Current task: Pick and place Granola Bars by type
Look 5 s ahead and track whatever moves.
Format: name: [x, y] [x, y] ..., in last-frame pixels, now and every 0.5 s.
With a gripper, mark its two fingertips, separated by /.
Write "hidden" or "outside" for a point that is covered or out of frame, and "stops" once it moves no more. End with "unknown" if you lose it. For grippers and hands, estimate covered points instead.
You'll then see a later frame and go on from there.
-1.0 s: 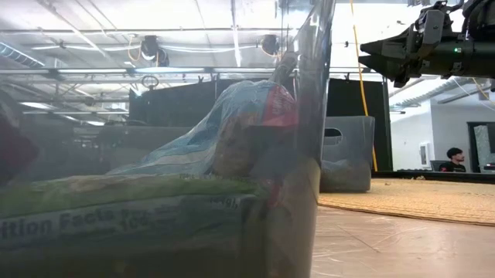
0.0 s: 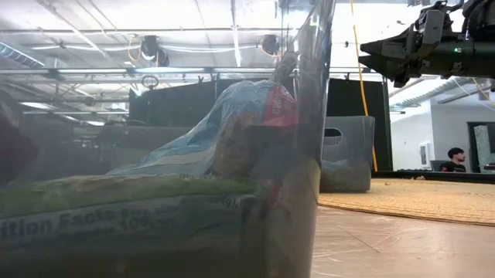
robot's left gripper: outside [149, 25]/[145, 16] [137, 66]/[132, 58] [136, 74]/[130, 67] [134, 78]/[127, 72] [133, 84]/[126, 77] stops
robot's right gripper: [366, 57]/[364, 64] [366, 56]/[364, 64] [366, 57]/[364, 64] [366, 56]/[364, 64] [365, 88]/[368, 91] [375, 79]/[378, 82] stops

